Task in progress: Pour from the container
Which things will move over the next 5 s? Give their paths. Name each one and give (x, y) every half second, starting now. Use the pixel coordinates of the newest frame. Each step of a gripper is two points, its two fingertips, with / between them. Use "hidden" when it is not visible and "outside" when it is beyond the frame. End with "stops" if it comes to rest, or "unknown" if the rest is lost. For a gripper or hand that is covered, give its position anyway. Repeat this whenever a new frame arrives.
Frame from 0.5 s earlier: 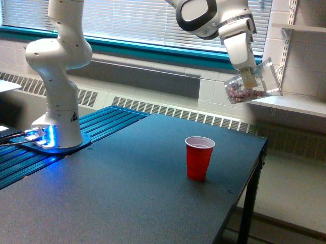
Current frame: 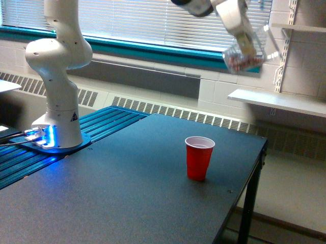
clear plastic container: (251, 52) (233, 66) (214, 81) (197, 98) (180, 116) (180, 119) (179, 122) (180, 120) (182, 120) (183, 120) (185, 120)
gripper: (252, 55)/(252, 55) (234, 66)/(235, 66) (213, 89)/(214, 88) (194, 98)/(195, 97) (178, 120)/(179, 119) (177, 126)/(178, 125) (176, 126)/(177, 126) (177, 124)/(178, 123) (181, 121)/(182, 120) stops

